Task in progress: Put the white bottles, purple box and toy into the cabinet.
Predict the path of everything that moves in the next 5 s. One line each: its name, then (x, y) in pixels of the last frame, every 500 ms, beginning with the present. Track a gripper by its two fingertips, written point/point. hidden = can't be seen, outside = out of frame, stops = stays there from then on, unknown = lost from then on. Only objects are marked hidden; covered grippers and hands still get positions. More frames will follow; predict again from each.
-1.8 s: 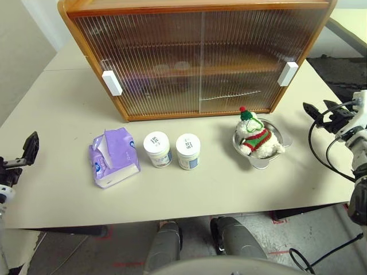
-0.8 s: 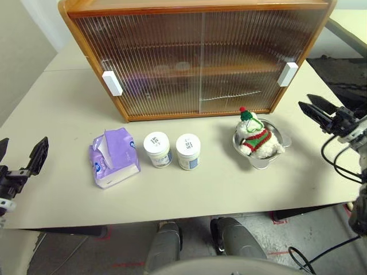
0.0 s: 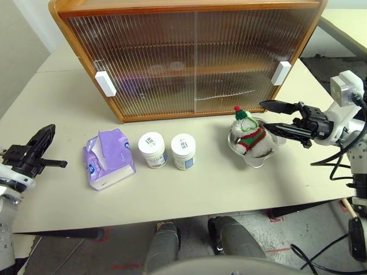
ribbed glass sliding door with white handle: (143, 62) (144, 62) (145, 62) (154, 61) (172, 60) (191, 59) (207, 59) (212, 58) (218, 57) (222, 57) (226, 57)
left gripper: (52, 124)/(55, 125) (70, 107)/(73, 108) (88, 90)/(91, 91) (106, 82)/(108, 83) (126, 80)/(128, 81) (146, 79)/(148, 80) (157, 81)/(161, 84) (153, 88)/(160, 94) (149, 94)/(159, 104) (122, 113)/(133, 122) (110, 142)/(117, 146)
right gripper: (263, 125)/(259, 103) (258, 127)/(255, 103) (252, 128)/(251, 102) (249, 127)/(250, 102) (248, 128)/(251, 103) (246, 128)/(251, 104) (246, 129)/(252, 105) (247, 130)/(251, 106) (247, 132)/(251, 107) (244, 134)/(247, 109) (244, 136)/(246, 111)

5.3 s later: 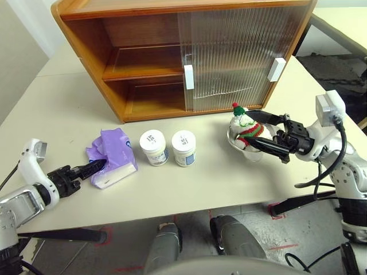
purple tissue pack: (112, 158) (102, 155) (100, 117) (119, 79) (132, 56) (142, 44) (156, 50) (157, 50) (149, 48) (140, 47) (136, 51)
ribbed glass sliding door with white handle: (228, 57) (225, 56) (231, 57) (233, 57) (233, 57) (233, 57) (235, 57) (237, 58) (232, 57) (227, 56) (222, 57)
left gripper: (103, 159)/(107, 161) (87, 156)/(90, 158) (84, 120)/(87, 123) (104, 84)/(107, 87) (117, 60)/(121, 63) (128, 45)/(132, 47) (145, 55)/(148, 57) (155, 71)/(158, 73) (159, 60)/(162, 62) (157, 58)/(164, 62) (139, 90)/(162, 105)
right gripper: (244, 137)/(245, 112) (244, 137)/(245, 112) (243, 137)/(244, 111) (242, 134)/(244, 107) (241, 133)/(243, 105) (240, 132)/(241, 104) (238, 132)/(239, 103) (237, 131)/(236, 103) (236, 132)/(236, 103) (236, 133)/(236, 104) (239, 133)/(239, 105)

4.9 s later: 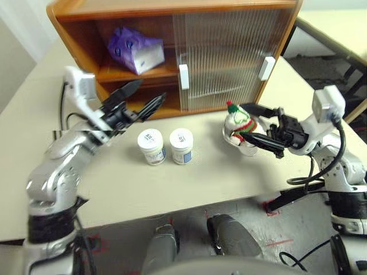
white bottle: (151, 147) (151, 148) (151, 150) (150, 150) (150, 143) (142, 113) (152, 102) (155, 96) (148, 95) stops
left gripper: (143, 79)/(166, 93) (125, 135)/(144, 152) (140, 151)/(157, 170) (144, 152)/(162, 168) (145, 143)/(165, 154) (139, 115)/(157, 121) (147, 104)/(165, 109) (149, 100)/(166, 104) (142, 99)/(160, 102) (140, 97)/(159, 100) (136, 96)/(163, 100)
right gripper: (239, 133)/(239, 105) (239, 132)/(239, 104) (238, 130)/(239, 101) (237, 129)/(238, 101) (234, 129)/(236, 101) (233, 128)/(235, 100) (235, 130)/(237, 103) (237, 132)/(239, 103) stops

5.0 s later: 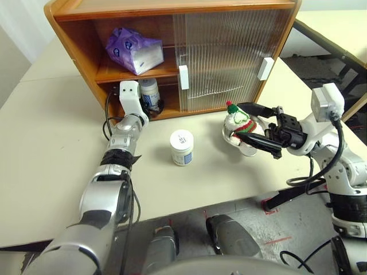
purple tissue pack: (135, 50) (138, 50) (143, 50) (148, 48) (150, 48) (149, 48) (139, 50) (134, 51) (132, 52) stops
white bottle: (149, 93) (152, 93) (156, 92) (160, 90) (163, 90) (163, 90) (159, 91) (166, 89) (171, 88) stops
white bottle: (182, 147) (183, 147) (186, 146) (189, 144) (191, 144) (190, 146) (185, 146) (181, 146) stops
ribbed glass sliding door with white handle: (221, 57) (224, 58) (228, 58) (232, 58) (235, 58) (235, 58) (225, 57) (218, 57) (217, 56) stops
left gripper: (136, 96)/(163, 100) (132, 105)/(158, 109) (138, 102)/(148, 104) (142, 100)/(146, 100) (145, 98)/(149, 99) (148, 96)/(151, 97) (149, 93)/(153, 95) (156, 91)/(159, 93) (158, 92)/(163, 94) (147, 109)/(154, 114) (154, 133)/(165, 145)

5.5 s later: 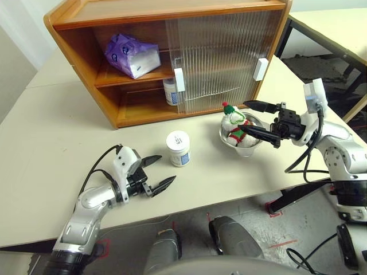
purple tissue pack: (132, 55) (133, 56) (134, 57) (134, 56) (134, 55) (135, 55) (136, 54) (137, 54) (138, 53) stops
white bottle: (178, 148) (179, 149) (180, 150) (158, 136) (152, 124) (149, 112) (145, 101) (145, 98) (146, 97) stops
ribbed glass sliding door with white handle: (215, 60) (216, 60) (216, 61) (218, 61) (219, 61) (220, 60) (221, 60) (222, 60) stops
left gripper: (162, 156)/(176, 176) (174, 147)/(196, 164) (175, 148)/(195, 160) (154, 136)/(174, 143) (148, 124)/(168, 130) (145, 114)/(163, 119) (141, 104)/(159, 108) (140, 101)/(160, 105) (138, 99)/(160, 103) (135, 98)/(162, 101) (136, 107)/(162, 111)
right gripper: (237, 126)/(243, 103) (234, 128)/(240, 105) (232, 128)/(238, 104) (231, 128)/(236, 105) (230, 128)/(235, 105) (229, 128)/(235, 105) (229, 128)/(234, 105) (229, 130)/(234, 106) (228, 131)/(234, 107) stops

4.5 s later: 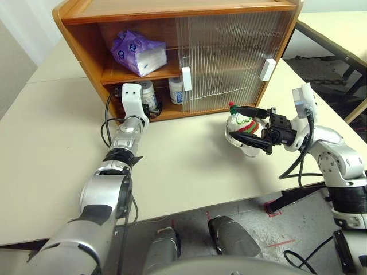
purple tissue pack: (139, 53) (140, 53) (144, 52) (142, 53) (137, 54) (131, 55) (131, 56) (135, 55) (137, 55) (139, 54) (141, 54)
white bottle: (177, 89) (178, 90) (181, 89) (171, 92) (156, 95) (141, 97) (142, 98) (145, 98) (146, 97) (148, 97) (150, 97)
white bottle: (146, 96) (148, 96) (151, 95) (158, 94) (163, 93) (169, 92) (170, 92) (175, 91) (177, 90) (179, 90) (181, 90)
ribbed glass sliding door with white handle: (224, 59) (224, 60) (228, 60) (226, 60) (219, 59) (213, 59) (175, 65) (147, 69) (137, 69) (139, 68) (141, 68)
left gripper: (135, 98)/(162, 101) (136, 107)/(162, 111) (158, 107)/(174, 115) (175, 99)/(183, 104) (181, 87)/(187, 90) (186, 76)/(190, 77) (149, 79)/(153, 80) (119, 81)/(122, 82) (113, 91)/(118, 94) (119, 111)/(129, 123) (125, 132)/(139, 151)
right gripper: (228, 133)/(233, 109) (226, 132)/(231, 108) (225, 131)/(230, 108) (226, 129)/(231, 106) (226, 128)/(231, 105) (226, 126)/(232, 103) (226, 126)/(232, 103) (225, 125)/(231, 103) (233, 118)/(238, 98) (253, 99)/(257, 87) (273, 80)/(276, 75)

